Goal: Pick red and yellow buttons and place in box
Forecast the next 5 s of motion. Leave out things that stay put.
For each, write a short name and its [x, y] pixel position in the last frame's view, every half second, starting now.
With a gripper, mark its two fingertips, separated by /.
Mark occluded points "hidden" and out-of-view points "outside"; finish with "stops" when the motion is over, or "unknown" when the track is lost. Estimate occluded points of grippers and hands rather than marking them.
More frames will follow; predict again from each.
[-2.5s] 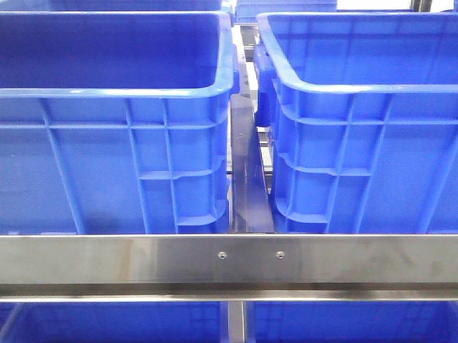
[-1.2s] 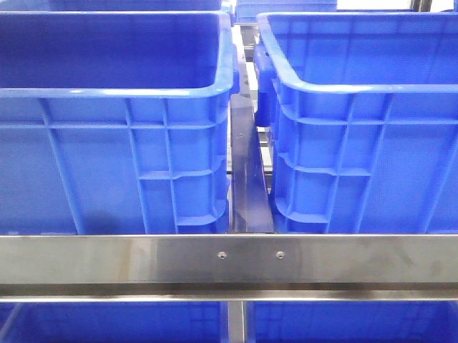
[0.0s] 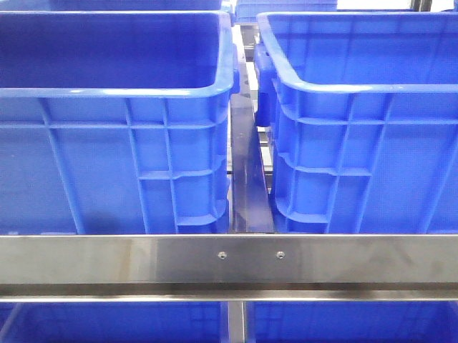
left gripper: outside [0, 43]/[10, 37] [59, 97]/[107, 93] [71, 128]/[118, 125] [78, 139]/[118, 136] [84, 141]/[112, 139] [82, 80]/[106, 74] outside outside outside outside

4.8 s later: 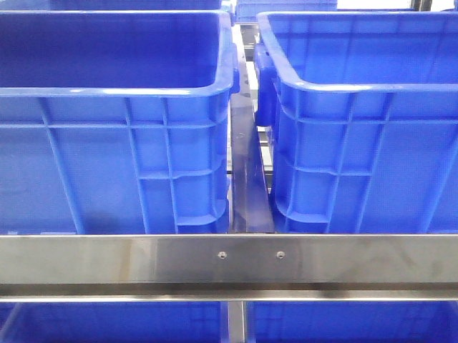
red push button: hidden hidden hidden hidden hidden hidden hidden [381, 1] [395, 26] [393, 59] [375, 80]
right gripper: outside outside outside outside outside outside outside outside outside [381, 37]/[402, 37] [358, 70]/[380, 69]

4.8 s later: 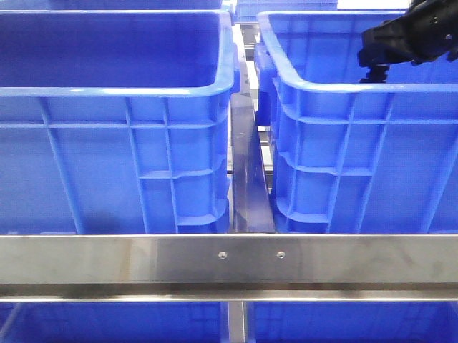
red push button: [375, 80] hidden hidden hidden [371, 101] stops
right gripper: [361, 63]/[384, 61] [353, 82]/[375, 81] [349, 83]/[377, 83] [346, 80]/[382, 81] outside outside outside outside outside outside outside

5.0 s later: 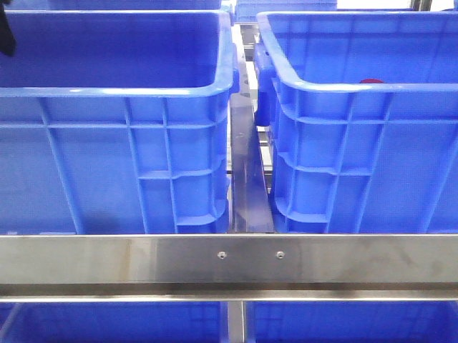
left gripper: [0, 60]/[11, 56] [0, 103]/[30, 99] [0, 133]/[36, 130] [0, 139]/[25, 137] [0, 141]/[20, 139] [0, 115]/[17, 112] [0, 37]/[14, 35] outside outside outside outside

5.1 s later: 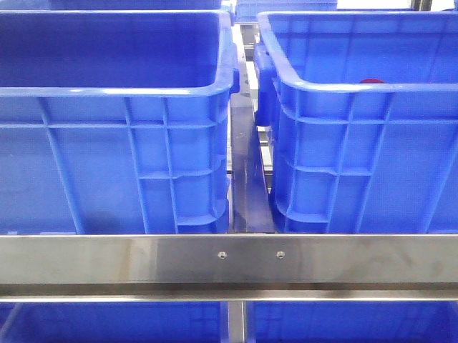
yellow push button: hidden hidden hidden hidden hidden hidden hidden hidden hidden [450, 40] [454, 80]

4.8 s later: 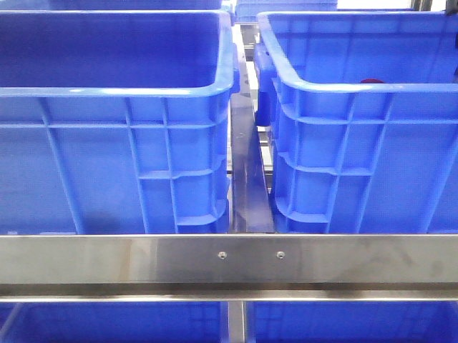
yellow push button: [457, 74] [453, 83] hidden hidden [438, 100] stops
right gripper: [457, 46]/[457, 46] [435, 71]/[456, 71] [424, 81]/[449, 82] [425, 67]/[452, 69] [439, 26]/[456, 27] outside outside outside outside outside outside

